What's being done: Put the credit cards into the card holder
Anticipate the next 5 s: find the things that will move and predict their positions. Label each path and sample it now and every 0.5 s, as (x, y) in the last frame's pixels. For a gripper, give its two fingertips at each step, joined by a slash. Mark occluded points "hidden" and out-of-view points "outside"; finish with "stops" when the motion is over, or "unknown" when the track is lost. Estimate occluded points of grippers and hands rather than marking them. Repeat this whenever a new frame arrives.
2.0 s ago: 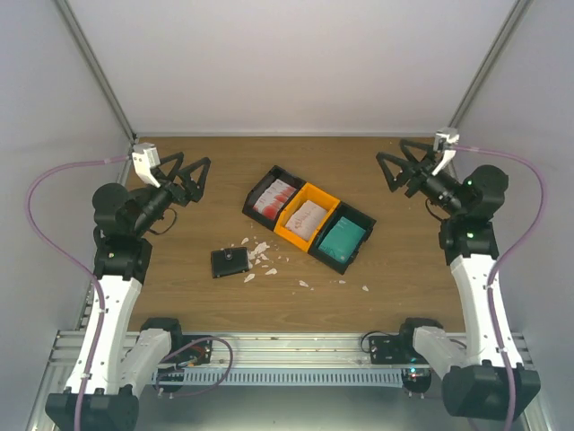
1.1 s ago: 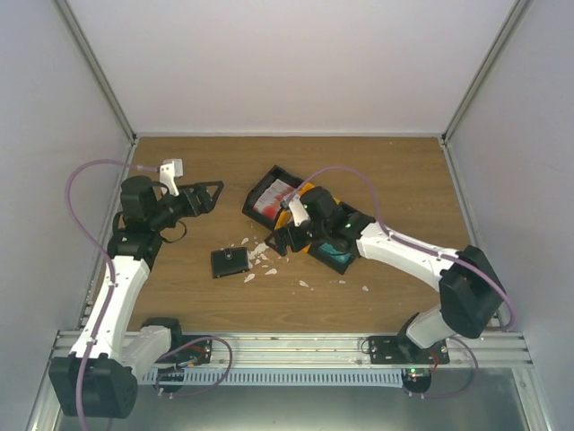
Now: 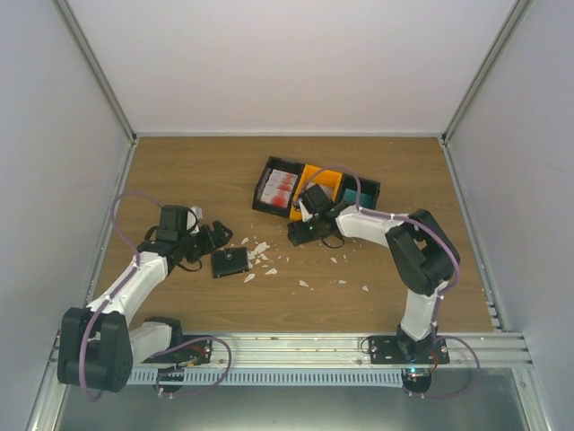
black card holder: (230, 262) (230, 262) (241, 260) (251, 259) (262, 258) (273, 257) (281, 254) (277, 240) (274, 231) (271, 235) (268, 240)
robot's left gripper: (208, 247)/(232, 233) (210, 260)/(225, 250) (222, 257)/(226, 255) (245, 250)/(246, 250) (263, 249)/(264, 249) (272, 247)/(273, 247) (274, 242)/(274, 243) (252, 228)/(269, 232) (261, 233)/(268, 233) (265, 236)/(266, 236) (261, 240)/(263, 240)
robot's right gripper: (290, 237)/(310, 231) (271, 241)/(288, 233) (258, 247)/(268, 242) (276, 243)/(288, 239) (276, 252)/(285, 242) (282, 266)/(285, 253) (284, 259)/(283, 254) (281, 246)/(281, 243) (274, 236)/(274, 235) (275, 233)/(283, 226) (265, 233)/(280, 224)

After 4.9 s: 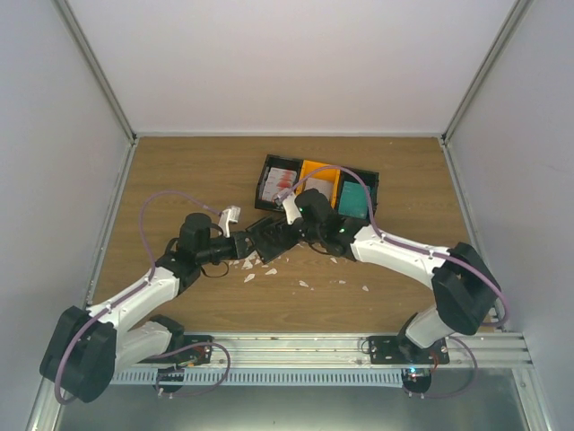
robot's right gripper: (263, 231)/(278, 222) (267, 235)/(283, 226) (283, 237)/(295, 231) (272, 235)/(286, 226) (270, 244)/(284, 234) (276, 235)/(292, 228) (271, 238)/(286, 228) (269, 235)/(282, 227) (288, 229)/(299, 225) (279, 232)/(294, 225) (281, 234)/(284, 232)

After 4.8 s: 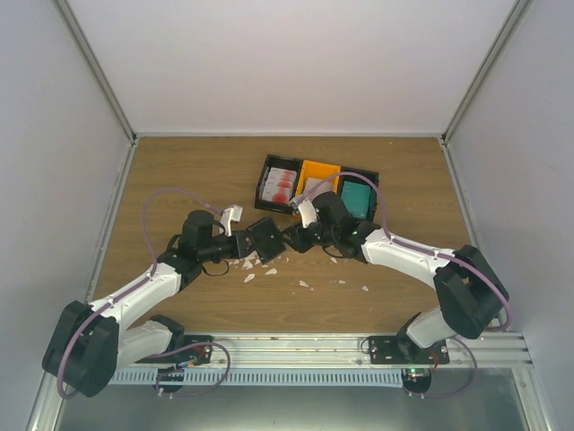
black card holder: (265, 240) (271, 249) (278, 264) (280, 271) (275, 269) (272, 265) (274, 265) (275, 264) (273, 263) (267, 259) (261, 256)
robot's left gripper: (262, 239)/(263, 239) (260, 239)/(265, 238) (255, 244)/(268, 242) (255, 250)/(269, 247) (255, 254)/(269, 251) (248, 262)/(264, 260) (256, 269)/(276, 271) (258, 264)/(283, 272) (259, 264)/(271, 267) (247, 259)/(257, 259) (228, 261)/(239, 256)
robot's right gripper: (279, 236)/(286, 232) (284, 232)/(284, 232) (291, 249)/(292, 249) (283, 254)/(284, 253) (282, 242)/(282, 241) (274, 243)/(276, 242) (269, 240)/(272, 238) (269, 240)/(272, 239) (264, 242)/(271, 238) (277, 236)/(290, 231) (275, 248)/(285, 244)

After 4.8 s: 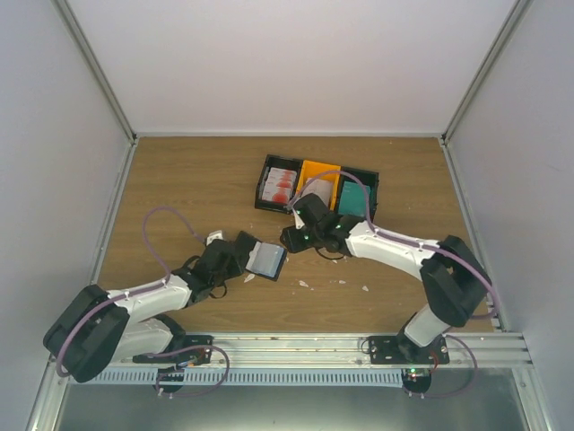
robot's left gripper: (230, 260)/(242, 256) (230, 260)/(238, 256) (234, 259)/(239, 257) (237, 260)/(241, 258) (249, 266)/(253, 264) (241, 261)/(252, 257) (251, 253)/(259, 251) (253, 264)/(258, 262) (252, 266)/(257, 265) (245, 256)/(252, 255) (241, 260)/(248, 258)
robot's right gripper: (281, 240)/(294, 236) (269, 249)/(280, 245) (270, 252)/(281, 247) (262, 255)/(275, 249) (264, 248)/(276, 245) (278, 238)/(291, 237) (277, 252)/(288, 250) (271, 252)/(283, 251) (261, 251)/(272, 251) (256, 252)/(265, 253) (246, 253)/(255, 253)

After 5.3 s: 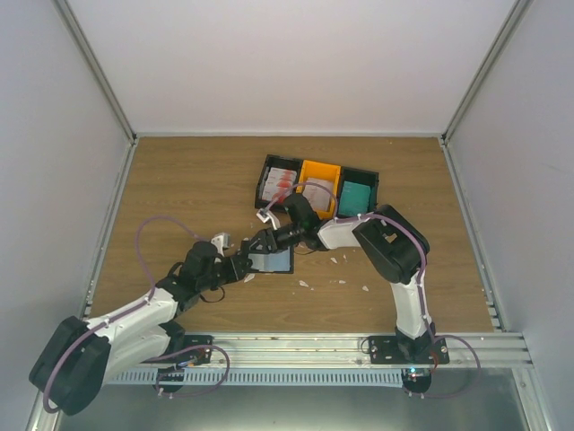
robot's left gripper: (245, 263)/(251, 261) (251, 268)/(254, 266) (248, 264)/(252, 263) (252, 257)/(258, 255) stops
robot's right gripper: (244, 250)/(252, 250) (247, 250)/(254, 251) (257, 246)/(267, 246) (274, 219)/(287, 211) (309, 194)/(318, 185) (311, 203)/(318, 195) (312, 204)/(318, 197) (311, 204)/(316, 198) (312, 205)/(316, 201) (311, 208)/(315, 203) (309, 216)/(316, 207)

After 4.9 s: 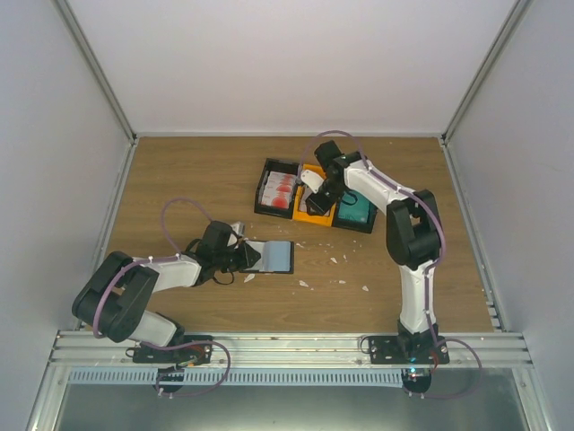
white patterned credit card: (315, 205) (314, 205) (314, 205) (313, 205) (312, 207) (306, 216) (300, 224) (294, 234) (288, 239) (285, 237) (278, 243)
robot's left gripper: (254, 256)/(259, 255) (255, 257)/(259, 255) (255, 257)/(260, 256) (255, 257)/(260, 256) (255, 257)/(260, 256) (254, 257)/(261, 255) (257, 248)/(268, 246) (261, 235)/(274, 232) (270, 239)/(277, 233) (280, 240)/(281, 238) (272, 249)/(272, 249)
robot's right gripper: (309, 214)/(316, 207) (307, 220)/(315, 211) (307, 216)/(319, 203) (303, 223)/(312, 213) (308, 218)/(311, 213) (312, 201)/(312, 200) (318, 193)/(318, 193) (294, 228)/(295, 228) (288, 236)/(288, 236) (285, 231)/(285, 232) (289, 228)/(297, 233)

